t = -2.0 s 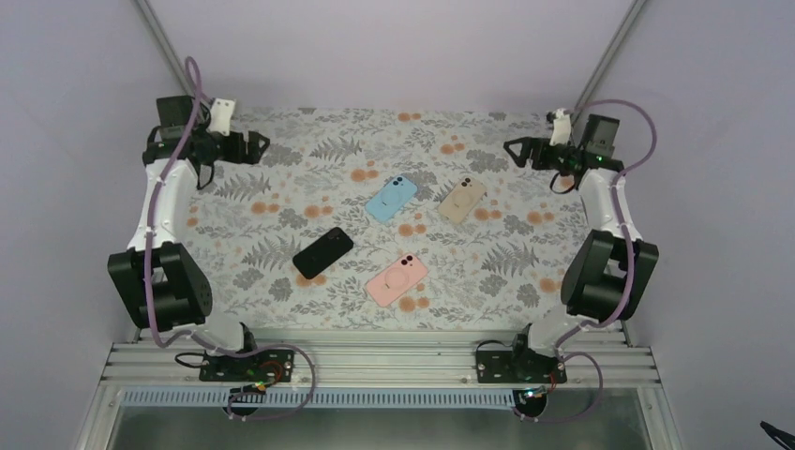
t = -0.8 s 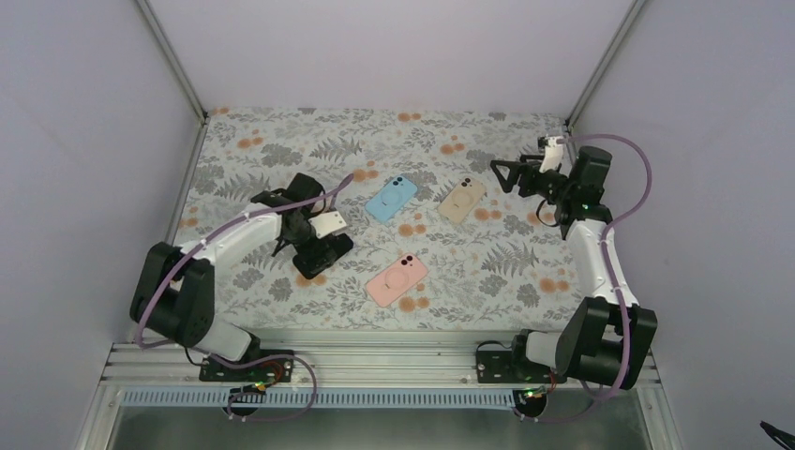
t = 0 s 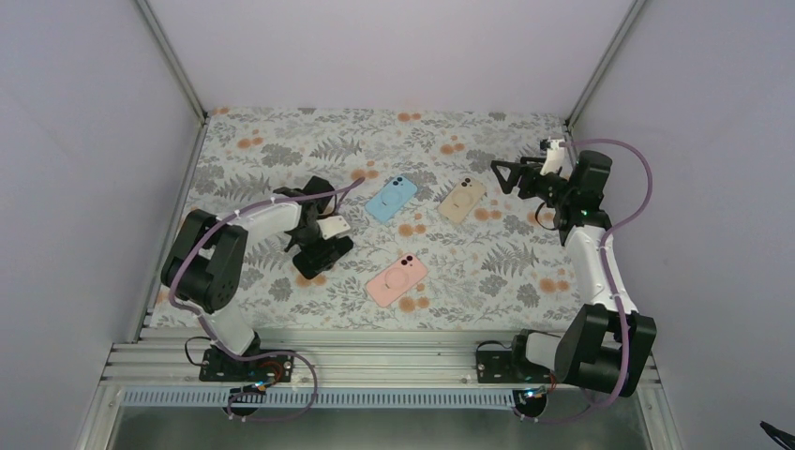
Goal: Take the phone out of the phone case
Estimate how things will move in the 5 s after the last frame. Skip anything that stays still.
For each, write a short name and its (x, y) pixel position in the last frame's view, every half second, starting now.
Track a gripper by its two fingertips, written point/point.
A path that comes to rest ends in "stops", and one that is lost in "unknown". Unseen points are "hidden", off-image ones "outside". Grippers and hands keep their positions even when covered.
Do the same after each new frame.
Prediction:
purple phone with black screen: (323, 252) (323, 253) (337, 239) (365, 220) (375, 237) (384, 253) (382, 258) (376, 252) (382, 249) (395, 244) (401, 237)
black phone case: (323, 252) (323, 253) (337, 239) (365, 220) (375, 237) (384, 253) (382, 258) (376, 252) (382, 249) (395, 244) (401, 237)
robot's left gripper: (311, 241)/(330, 268) (313, 243)/(329, 265) (325, 232)/(340, 254) (356, 212)/(366, 235) (373, 229)/(373, 252) (385, 244)/(379, 266) (385, 254)/(377, 274) (378, 230)/(371, 259) (364, 187)/(365, 229) (368, 202)/(369, 241) (382, 205)/(380, 240)
robot's right gripper: (493, 163)/(520, 160) (492, 164)/(520, 160) (479, 169)/(506, 158) (458, 195)/(477, 159) (441, 236)/(439, 189) (415, 257)/(405, 225) (406, 254)/(401, 241) (405, 243)/(403, 239) (409, 248)/(408, 244) (420, 242)/(421, 239) (422, 235)/(423, 232)

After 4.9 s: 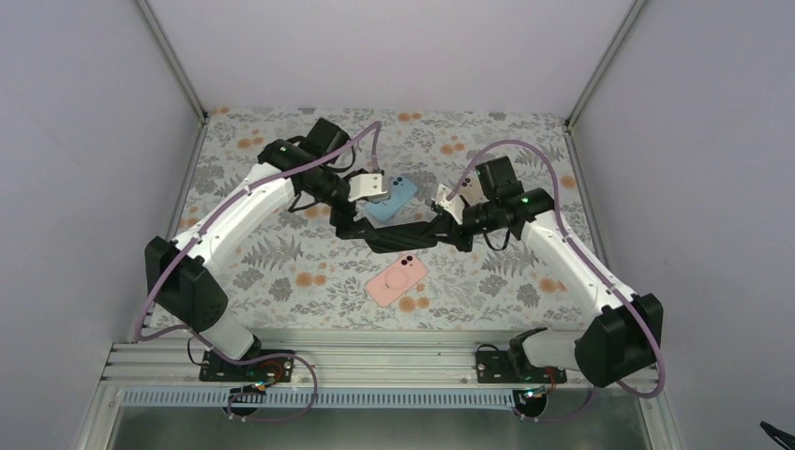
purple phone with black screen: (401, 236) (400, 239) (398, 247) (398, 243) (402, 196) (416, 159) (420, 152) (422, 149) (430, 149) stops
black phone case: (401, 236) (400, 239) (398, 247) (398, 243) (402, 196) (416, 159) (420, 152) (422, 149) (430, 149) stops
robot's left gripper: (379, 202)/(378, 238) (390, 221)/(388, 247) (392, 240)/(391, 252) (391, 244)/(391, 248) (393, 195)/(393, 199) (408, 156)/(408, 159) (411, 151)/(411, 153) (411, 149)/(411, 155) (401, 162)/(400, 179) (397, 175)/(396, 192) (402, 179)/(401, 192)
robot's right gripper: (423, 235)/(424, 232) (420, 236)/(421, 234) (419, 242)/(420, 239) (415, 239)/(420, 212) (420, 200)/(431, 170) (423, 172)/(426, 152) (426, 144)/(426, 138) (426, 139)/(426, 137) (437, 134)/(436, 133) stops

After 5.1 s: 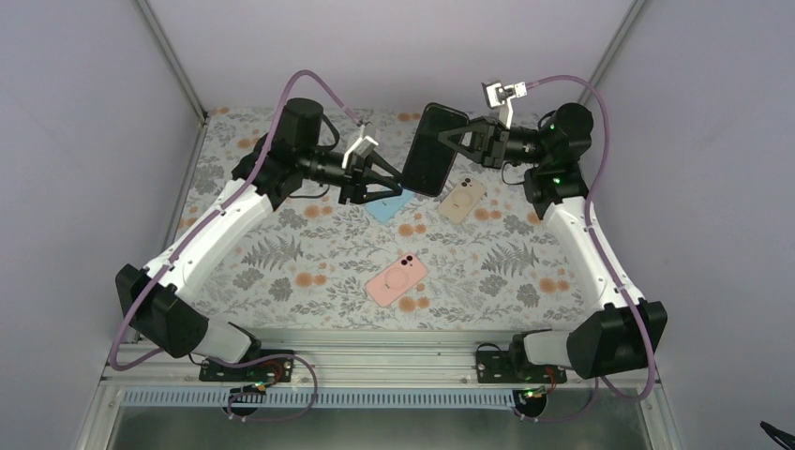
purple phone with black screen: (435, 149) (436, 147) (437, 147) (438, 154) (435, 173) (435, 165) (435, 158) stops
black phone case: (435, 149) (436, 147) (437, 147) (438, 154) (435, 173) (435, 165) (435, 158) stops
robot's right gripper: (440, 135)/(439, 133) (441, 134)/(440, 133) (442, 135)/(441, 133) (443, 140)/(442, 139) (439, 157)/(438, 156) (440, 144)/(439, 143) stops

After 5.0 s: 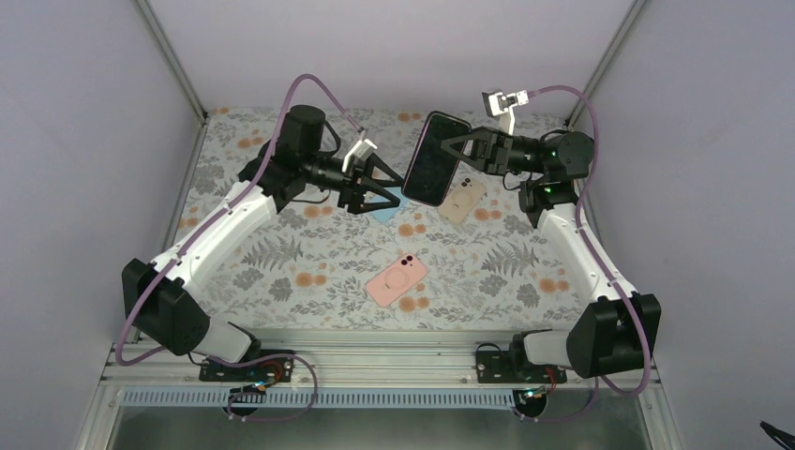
purple phone with black screen: (436, 159) (436, 160) (440, 160) (443, 158) (436, 160) (422, 165) (413, 166) (404, 166) (397, 164) (387, 161) (380, 161)
black phone case: (436, 159) (436, 160) (440, 160) (443, 158) (436, 160) (422, 165) (413, 166) (404, 166) (397, 164) (387, 161) (380, 161)
robot's left gripper: (402, 183)/(399, 202) (404, 178)/(402, 197) (404, 176)/(404, 193) (407, 173)/(407, 189) (409, 171)/(411, 185) (405, 164)/(408, 177) (405, 171)/(405, 180) (396, 183)/(396, 184) (389, 178)/(389, 178) (380, 173)/(380, 172) (373, 173)/(374, 172)
robot's right gripper: (442, 143)/(441, 142) (441, 145)/(440, 145) (445, 145)/(444, 145) (449, 144)/(448, 143) (442, 148)/(440, 147) (424, 153)/(424, 152) (416, 158)/(416, 157) (406, 162)/(406, 161) (410, 161)/(409, 160) (409, 154)/(422, 138) (382, 183)/(402, 153)

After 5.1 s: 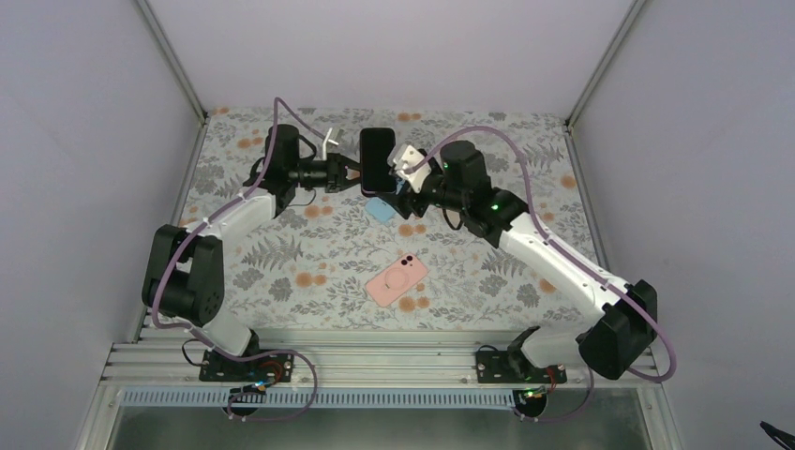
purple phone with black screen: (378, 162) (376, 163) (375, 162) (373, 160) (373, 160) (372, 159) (370, 156) (365, 157) (362, 162) stops
black phone case: (378, 162) (376, 163) (375, 162) (373, 160) (372, 162) (369, 165) (362, 164) (340, 160) (311, 161) (297, 164) (294, 165)
robot's left gripper: (372, 174)/(373, 173) (371, 175)/(372, 173) (370, 174)/(371, 172) (369, 173)/(370, 172) (369, 173)/(370, 171) (365, 177)/(366, 175) (358, 177)/(359, 175) (338, 170)/(340, 169) (301, 173)/(303, 173) (289, 169)/(292, 169) (288, 175)/(290, 175)
robot's right gripper: (378, 193)/(397, 161) (371, 201)/(387, 168) (377, 189)/(390, 161) (376, 183)/(384, 162) (377, 173)/(380, 161) (377, 158)/(378, 156) (374, 156)/(375, 154) (371, 161)/(372, 158) (369, 166)/(370, 163) stops

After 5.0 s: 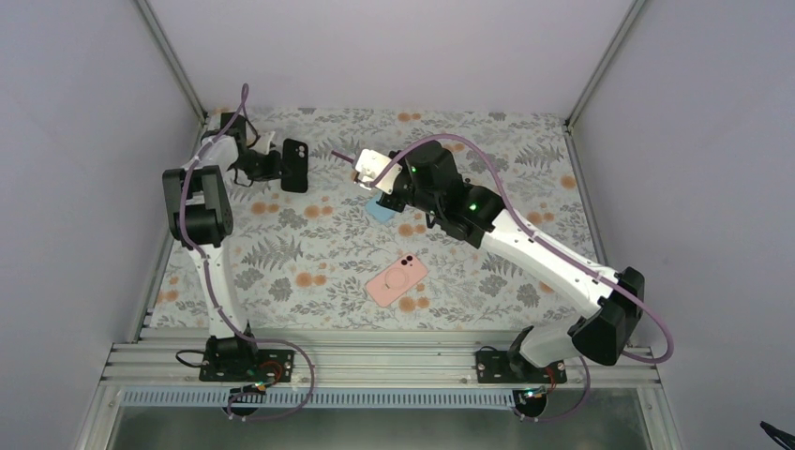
purple phone with black screen: (360, 164) (359, 165) (359, 167) (359, 167) (360, 163) (373, 142) (401, 98) (410, 73) (405, 82) (401, 91) (400, 95)
robot's left gripper: (288, 175)/(291, 175) (285, 177)/(289, 176) (296, 175)/(298, 175) (294, 180)/(301, 178) (272, 177)/(298, 173) (252, 92)/(288, 92) (265, 35)/(298, 44) (339, 53)/(349, 59) (383, 88)/(389, 91) (393, 95)/(395, 96) (394, 101)/(394, 101)
robot's right gripper: (366, 169)/(367, 167) (364, 171)/(365, 169) (364, 172)/(365, 170) (364, 172)/(365, 170) (364, 171)/(365, 169) (379, 144)/(380, 142) (407, 105)/(408, 103) (415, 91)/(416, 90) (410, 103)/(410, 102) (404, 110)/(405, 109) (403, 119)/(405, 110)

